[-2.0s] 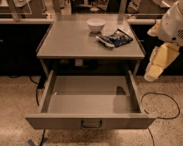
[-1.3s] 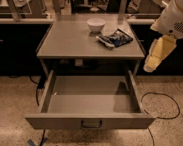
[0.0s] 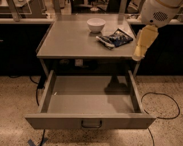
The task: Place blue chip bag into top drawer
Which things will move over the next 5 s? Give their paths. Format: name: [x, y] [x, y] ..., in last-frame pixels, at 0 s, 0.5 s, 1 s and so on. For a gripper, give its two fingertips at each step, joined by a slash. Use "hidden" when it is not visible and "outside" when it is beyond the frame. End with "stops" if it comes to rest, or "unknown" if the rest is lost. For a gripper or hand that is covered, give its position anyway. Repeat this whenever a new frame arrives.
yellow-fingered robot gripper: [136, 59]/[138, 21] [134, 50]/[135, 15] [127, 39]/[130, 9] [122, 32]/[126, 5] [122, 30]/[126, 5] [121, 31]/[125, 6] [122, 31]/[127, 7] [122, 32]/[127, 9] [120, 33]/[126, 11] [118, 35]/[124, 13] [116, 37]/[122, 16]

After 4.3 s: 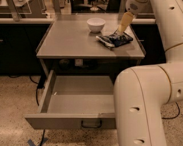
yellow-fingered robot gripper: [119, 34]/[125, 12] [117, 37]/[122, 15] [116, 39]/[121, 17] [112, 41]/[117, 20] [111, 42]/[116, 21] [110, 43]/[116, 22] [108, 44]/[114, 24] [107, 45]/[113, 25] [106, 47]/[112, 27] [103, 49]/[111, 30] [102, 50]/[110, 31]

